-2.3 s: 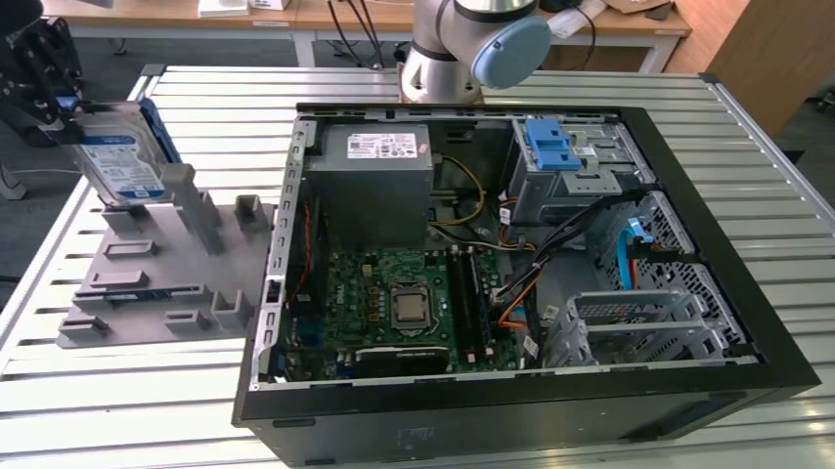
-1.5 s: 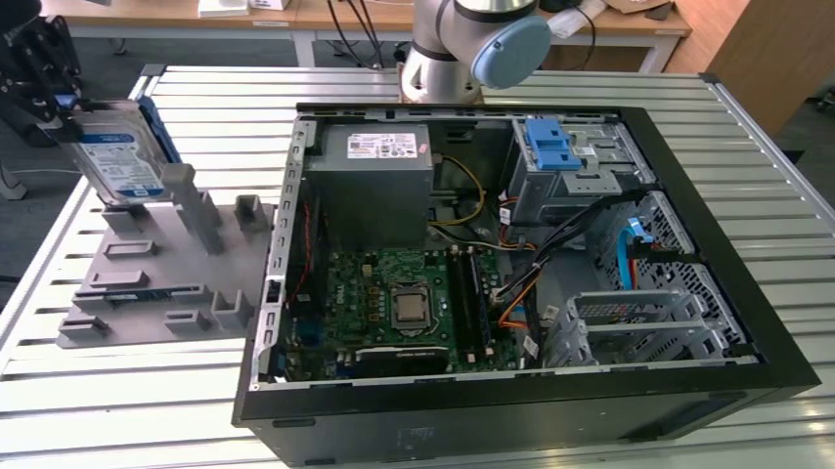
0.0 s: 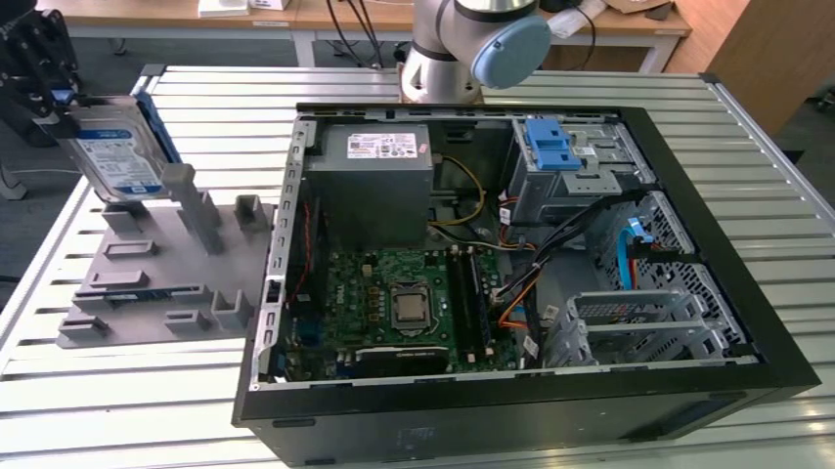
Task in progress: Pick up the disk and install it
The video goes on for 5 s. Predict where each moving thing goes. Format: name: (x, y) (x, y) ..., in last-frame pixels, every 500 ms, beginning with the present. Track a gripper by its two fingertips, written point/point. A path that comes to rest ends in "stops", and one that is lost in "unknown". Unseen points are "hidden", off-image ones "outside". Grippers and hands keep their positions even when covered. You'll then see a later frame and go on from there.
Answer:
gripper: (79, 121)/(69, 137) (77, 120)/(68, 136) (76, 118)/(67, 134) (76, 117)/(66, 133) (75, 115)/(65, 131) (74, 114)/(64, 130) (73, 113)/(63, 129) stops

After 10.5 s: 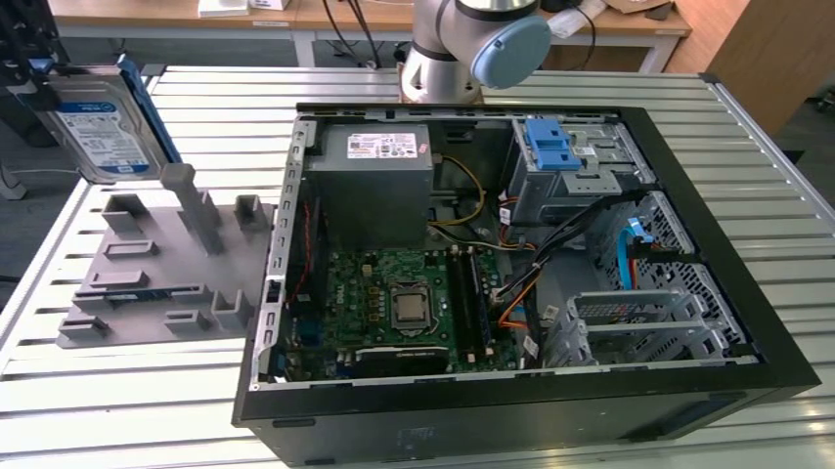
hard disk in blue caddy: (108, 124) (107, 122) (105, 119) (104, 116) (103, 115) (102, 113) (101, 111) (100, 108) (97, 103) stops
gripper: (60, 94)/(49, 110) (59, 92)/(48, 108) (56, 88)/(45, 104) (53, 84)/(42, 100) (52, 82)/(41, 98) (52, 81)/(40, 97) (50, 79)/(39, 95) (47, 75)/(36, 91) (43, 69)/(31, 85) (41, 65)/(28, 81) (39, 62)/(26, 78)

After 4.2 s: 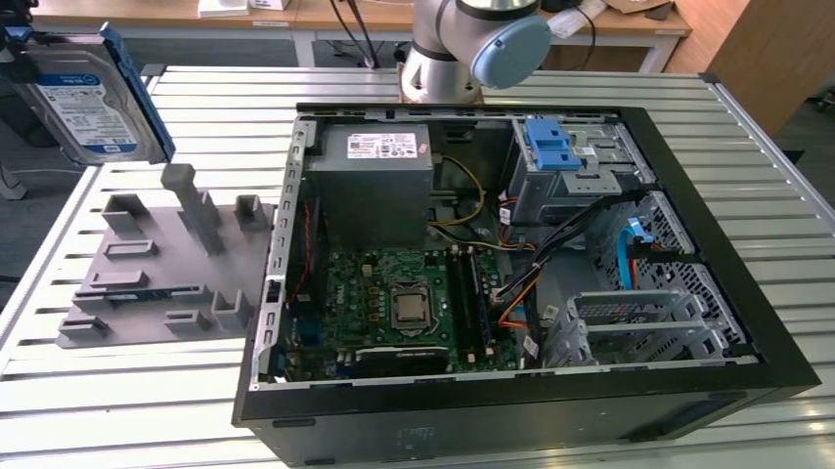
hard disk in blue caddy: (95, 100) (94, 98) (93, 96) (92, 94) (90, 92) (90, 90) (89, 87) (88, 86) stops
gripper: (42, 67)/(30, 83) (40, 64)/(28, 80) (38, 61)/(26, 77) (37, 59)/(24, 75) (35, 57)/(23, 73) (34, 55)/(21, 71) (33, 53)/(20, 69) (32, 51)/(19, 67) (30, 49)/(17, 65) stops

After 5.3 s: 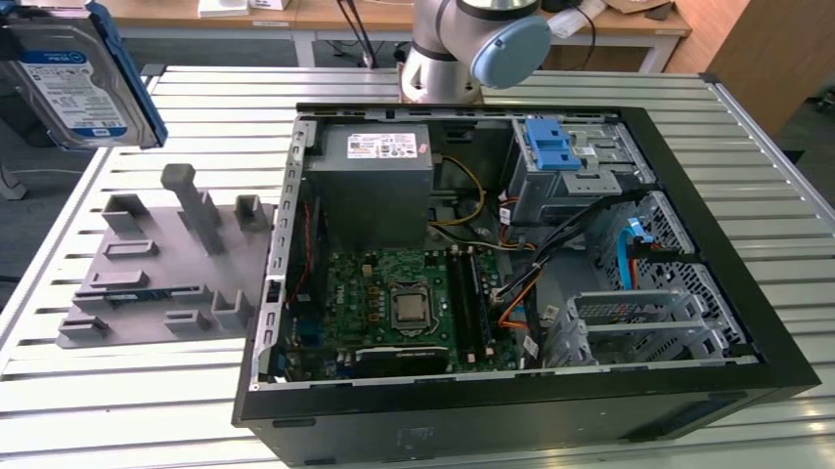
hard disk in blue caddy: (85, 79) (84, 78) (82, 76) (81, 74) (80, 72) (80, 71) (80, 70) (80, 70) (78, 67) (75, 62) (73, 57)
gripper: (27, 44)/(13, 60) (26, 43)/(12, 58) (25, 41)/(11, 56) (23, 38)/(9, 54) (21, 36)/(7, 51) (20, 34)/(6, 49) (20, 34)/(6, 49) (20, 34)/(6, 49) (24, 34)/(10, 49) (23, 31)/(9, 46) (16, 22)/(2, 37)

